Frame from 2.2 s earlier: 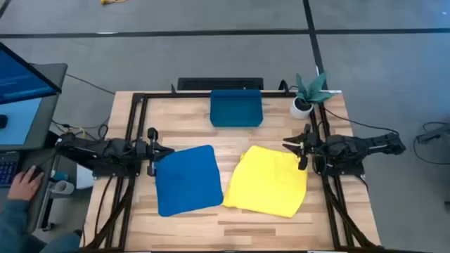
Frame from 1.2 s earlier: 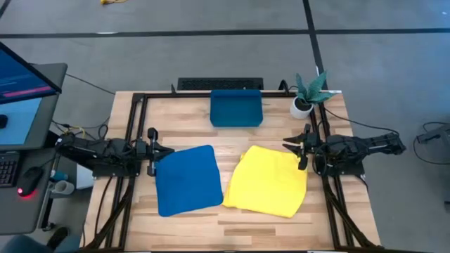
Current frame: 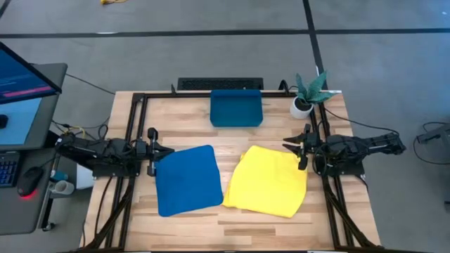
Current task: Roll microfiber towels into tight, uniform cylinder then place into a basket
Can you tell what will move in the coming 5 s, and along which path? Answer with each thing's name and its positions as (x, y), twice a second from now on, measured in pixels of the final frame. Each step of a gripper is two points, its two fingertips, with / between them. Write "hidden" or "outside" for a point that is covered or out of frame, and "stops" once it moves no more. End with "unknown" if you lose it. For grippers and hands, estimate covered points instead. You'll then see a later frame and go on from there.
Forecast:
robot's left gripper: (175, 151)/(175, 151) (175, 151)/(175, 151) (175, 151)/(175, 151) (175, 151)/(175, 151) (175, 151)/(175, 151) (175, 151)/(175, 151) (175, 151)/(175, 151) (175, 158)/(175, 158) (175, 153)/(175, 160) (176, 149)/(174, 160) (165, 140)/(164, 152)

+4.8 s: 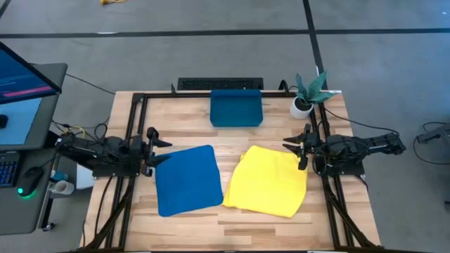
robot's left gripper: (172, 145)/(171, 155) (178, 144)/(177, 156) (183, 172)/(181, 182) (175, 198)/(174, 208) (168, 207)/(169, 217) (169, 207)/(169, 216) (168, 207)/(169, 211) (171, 211)/(171, 212) (171, 213)/(171, 214) (169, 208)/(169, 208) (170, 208)/(170, 208)

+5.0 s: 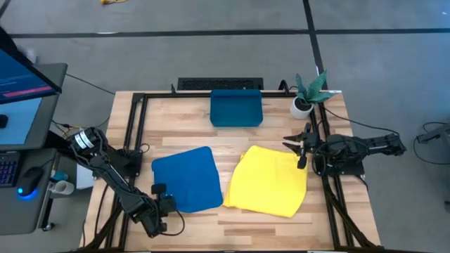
robot's left gripper: (170, 208)/(170, 208) (170, 211)/(170, 211) (172, 209)/(172, 209) (172, 209)/(172, 209) (172, 209)/(172, 209) (173, 209)/(173, 209) (175, 207)/(175, 208) (175, 206)/(175, 207) (177, 212)/(177, 212) (181, 217)/(181, 217) (177, 219)/(177, 219)
robot's right gripper: (282, 143)/(284, 138) (285, 140)/(285, 135) (291, 137)/(289, 132) (262, 166)/(260, 159) (237, 183)/(236, 174) (223, 202)/(220, 190) (218, 211)/(214, 201) (219, 208)/(215, 199) (218, 210)/(214, 201) (220, 206)/(217, 199) (221, 203)/(221, 202)

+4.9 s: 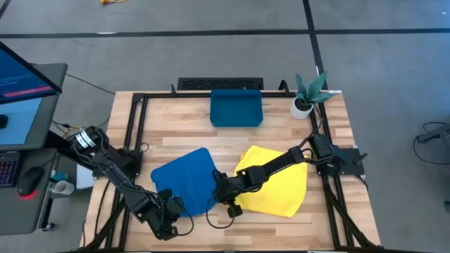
blue microfiber towel: (188, 185) (191, 188) (194, 193) (186, 205) (180, 213) (179, 215) (181, 222) (182, 211) (183, 194) stops
robot's left gripper: (179, 217)/(179, 217) (170, 220)/(170, 220) (163, 209)/(163, 209) (154, 208)/(154, 208) (145, 211)/(145, 211) (140, 221)/(140, 221) (145, 215)/(145, 215) (149, 191)/(149, 191) (155, 168)/(155, 169) (159, 171)/(159, 171) (161, 188)/(161, 188)
robot's right gripper: (220, 203)/(220, 202) (222, 205)/(222, 204) (219, 206)/(219, 205) (213, 207)/(213, 207) (210, 204)/(209, 204) (211, 213)/(211, 213) (214, 215)/(214, 214) (209, 190)/(209, 190) (209, 170)/(209, 169) (211, 172)/(211, 171) (212, 188)/(212, 188)

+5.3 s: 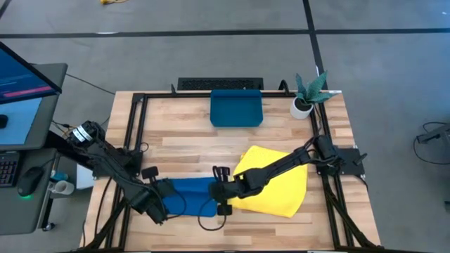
robot's left gripper: (160, 188)/(160, 188) (157, 190)/(157, 190) (156, 197)/(156, 197) (154, 199)/(154, 199) (155, 202)/(155, 203) (153, 203)/(154, 206) (154, 203)/(155, 208) (171, 195)/(172, 198) (171, 197)/(172, 200) (171, 195)/(172, 198) (173, 193)/(174, 197)
robot's right gripper: (212, 193)/(212, 193) (210, 197)/(210, 196) (210, 202)/(210, 202) (208, 205)/(208, 205) (209, 207)/(209, 207) (209, 209)/(209, 207) (211, 213)/(210, 204) (215, 202)/(214, 194) (211, 190)/(211, 186) (216, 186)/(216, 182) (223, 188)/(222, 184)

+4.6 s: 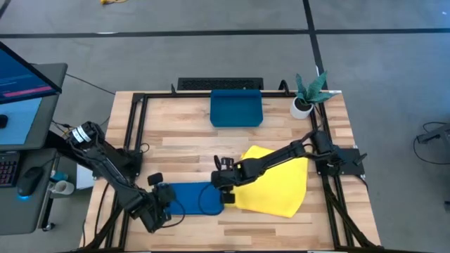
blue microfiber towel: (192, 199) (192, 199) (192, 198) (193, 196) (193, 195) (193, 195) (193, 195) (197, 188) (200, 184) stops
robot's left gripper: (171, 193)/(172, 196) (175, 193)/(175, 197) (185, 200)/(185, 203) (181, 204)/(181, 207) (184, 202)/(184, 206) (186, 192)/(186, 195) (182, 191)/(183, 194) (187, 199)/(188, 202) (196, 179)/(197, 183) (202, 166)/(203, 169) (201, 159)/(202, 162)
robot's right gripper: (219, 185)/(219, 181) (222, 193)/(222, 189) (215, 198)/(214, 194) (216, 186)/(216, 182) (217, 186)/(216, 182) (215, 197)/(214, 193) (214, 189)/(214, 185) (211, 168)/(211, 164) (216, 171)/(216, 167) (228, 175)/(228, 171) (229, 176)/(230, 172)

